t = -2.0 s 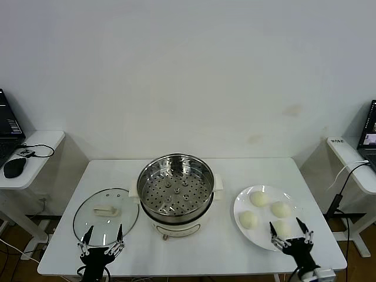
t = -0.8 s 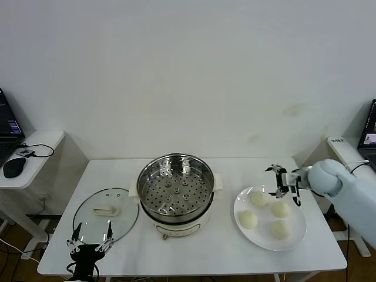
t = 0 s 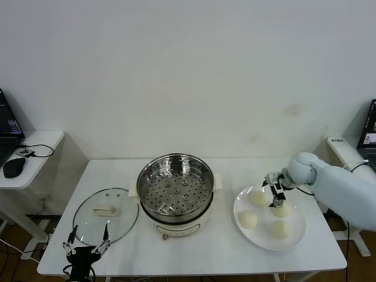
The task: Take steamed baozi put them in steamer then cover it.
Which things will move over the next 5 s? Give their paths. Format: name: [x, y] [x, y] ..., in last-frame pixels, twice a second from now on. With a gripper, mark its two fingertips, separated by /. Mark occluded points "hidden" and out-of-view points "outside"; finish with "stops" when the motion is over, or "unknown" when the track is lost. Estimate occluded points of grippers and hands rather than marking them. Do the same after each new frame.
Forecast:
white baozi: [259, 199] [259, 198] [258, 198] [260, 195] [255, 175] [232, 154] [200, 160] [180, 165] [177, 170] [175, 172] [175, 172]
robot's left gripper: [77, 225]/[106, 224] [74, 224]/[103, 222] [73, 226]/[102, 224] [74, 225]/[103, 224] [76, 223]/[105, 222] [72, 221]/[101, 220] [66, 220]/[96, 218] [63, 219]/[93, 216] [63, 219]/[93, 216] [64, 218]/[94, 215] [69, 215]/[98, 213]
robot's right gripper: [262, 190]/[267, 209] [259, 194]/[263, 210] [260, 195]/[263, 208] [261, 192]/[263, 202] [253, 163]/[256, 175] [212, 136]/[217, 148] [179, 155]/[190, 165] [176, 165]/[188, 172] [170, 167]/[183, 174] [170, 157]/[189, 168] [209, 143]/[221, 164]

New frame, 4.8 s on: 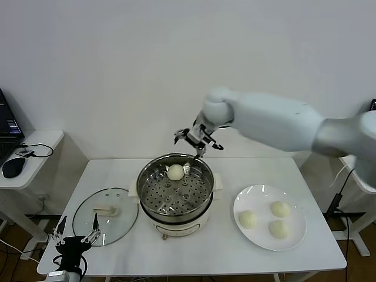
white baozi: [248, 219] [248, 219] [248, 219] [248, 219] [248, 219] [248, 213] [243, 192] [210, 190] [178, 188] [158, 187] [157, 189]
robot's left gripper: [66, 216]/[95, 214] [72, 215]/[101, 214] [71, 218]/[100, 216] [71, 219]/[99, 217] [70, 218]/[99, 217] [71, 218]/[99, 216] [73, 214]/[102, 213] [69, 214]/[98, 213] [58, 212]/[89, 210] [57, 212]/[88, 209] [61, 208]/[92, 206]
robot's right gripper: [186, 141]/[201, 158] [242, 160]/[251, 182] [256, 192]/[263, 215] [251, 207]/[258, 229] [246, 212]/[251, 230] [247, 207]/[252, 223] [240, 168]/[244, 185] [190, 157]/[192, 175] [165, 174]/[166, 190] [158, 179]/[159, 197] [175, 164]/[179, 186]

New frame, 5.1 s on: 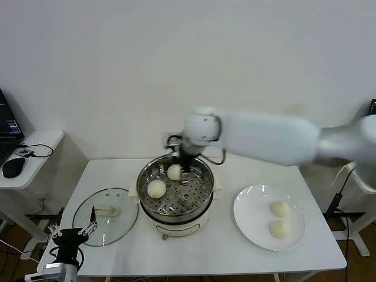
white baozi: [280, 229] [280, 229] [280, 229] [280, 229] [280, 229] [276, 217] [271, 205] [242, 171] [199, 176] [181, 190] [176, 198]
robot's left gripper: [62, 208]/[92, 206] [64, 209]/[94, 208] [62, 210]/[92, 209] [62, 210]/[92, 209] [62, 210]/[92, 209] [61, 210]/[91, 209] [61, 207]/[91, 206] [59, 205]/[90, 204] [49, 204]/[81, 202] [41, 203]/[75, 200] [40, 204]/[74, 200]
robot's right gripper: [186, 162]/[191, 184] [250, 177]/[259, 200] [274, 206]/[283, 229] [278, 219]/[287, 242] [276, 220]/[284, 240] [277, 222]/[282, 238] [269, 202]/[274, 217] [235, 157]/[240, 174] [189, 172]/[198, 187] [171, 190]/[185, 200] [169, 201]/[184, 209]

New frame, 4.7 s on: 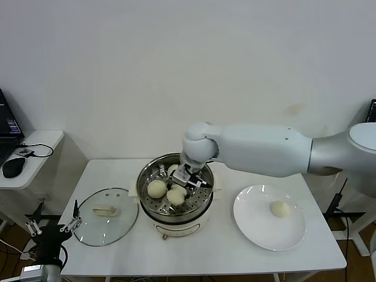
white baozi: [177, 195] [176, 199] [175, 203] stops
white baozi: [280, 209] [280, 209] [280, 209] [280, 209] [280, 209] [280, 209] [279, 206] [277, 200] [275, 194] [232, 181] [189, 167]
robot's left gripper: [40, 203]/[75, 200] [41, 204]/[75, 201] [41, 202]/[75, 199] [45, 198]/[78, 196] [49, 199]/[82, 197] [48, 200]/[81, 199] [50, 200]/[83, 198] [54, 200]/[86, 199] [56, 198]/[88, 197] [61, 194]/[93, 194] [56, 198]/[89, 197]
robot's right gripper: [170, 193]/[185, 202] [168, 204]/[185, 211] [167, 181]/[187, 194] [220, 158]/[230, 180] [267, 178]/[273, 200] [284, 198]/[290, 219] [282, 201]/[287, 220] [280, 202]/[283, 217] [273, 188]/[276, 202] [230, 150]/[232, 165] [191, 162]/[192, 178]

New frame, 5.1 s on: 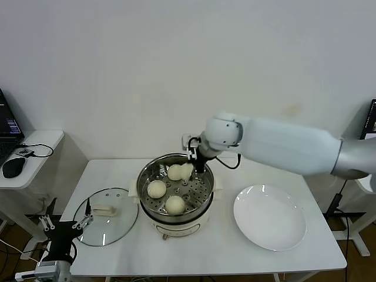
white baozi: [187, 171] [188, 177] [189, 183] stops
robot's left gripper: [55, 198]/[87, 198] [52, 198]/[85, 198] [52, 198]/[85, 197] [56, 198]/[87, 197] [61, 200]/[92, 201] [67, 197]/[90, 209] [88, 206]/[99, 221] [95, 203]/[99, 218] [99, 195]/[101, 210] [101, 190]/[102, 205] [102, 192]/[103, 201]
robot's right gripper: [190, 167]/[191, 182] [192, 179]/[193, 193] [192, 170]/[193, 192] [188, 151]/[181, 173] [217, 136]/[198, 151] [285, 162]/[259, 166] [332, 191]/[300, 191] [346, 205]/[313, 204] [355, 212]/[320, 211] [354, 215]/[320, 213] [352, 215]/[318, 213]

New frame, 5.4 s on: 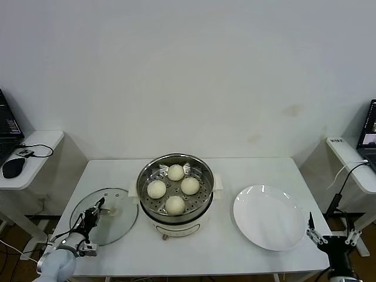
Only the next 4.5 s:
glass lid with cream handle: [104, 217] [95, 213] [74, 198] [99, 183] [137, 175] [164, 174] [174, 179] [175, 183] stops
robot's left gripper: [103, 197]/[104, 200] [94, 192]/[94, 194] [61, 173]/[62, 175] [87, 157]/[88, 158] [130, 150]/[130, 151] [161, 148]/[161, 150] [171, 154]/[171, 155] [172, 159]/[172, 161] [172, 163]/[172, 164] [172, 162]/[172, 164]
robot's right gripper: [348, 214]/[314, 212] [339, 209]/[306, 209] [328, 208]/[296, 209] [320, 209]/[289, 211] [312, 210]/[282, 212] [309, 212]/[280, 214] [307, 212]/[278, 215] [305, 212]/[276, 215] [302, 212]/[274, 215] [301, 212]/[272, 216]

